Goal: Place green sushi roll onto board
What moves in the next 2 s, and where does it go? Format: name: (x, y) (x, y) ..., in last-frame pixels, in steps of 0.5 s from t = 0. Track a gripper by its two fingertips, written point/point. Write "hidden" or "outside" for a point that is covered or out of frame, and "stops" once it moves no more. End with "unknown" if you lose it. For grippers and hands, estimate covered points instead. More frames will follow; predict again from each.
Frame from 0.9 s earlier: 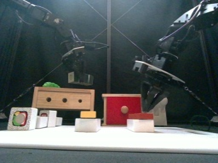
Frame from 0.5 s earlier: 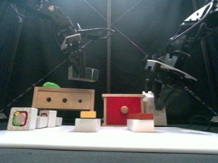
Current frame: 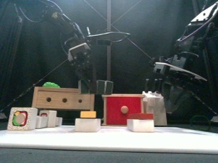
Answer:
green sushi roll: (96, 87) (106, 97) (106, 105) (106, 112) (106, 120)
left gripper: (94, 93)/(94, 92) (103, 104)/(104, 103) (103, 112)/(104, 110) (103, 120)/(104, 118) (103, 127)/(104, 126)
right gripper: (170, 113)/(168, 113) (174, 117)/(171, 116) (175, 118)/(172, 117) (176, 118)/(173, 118) (177, 119)/(174, 118)

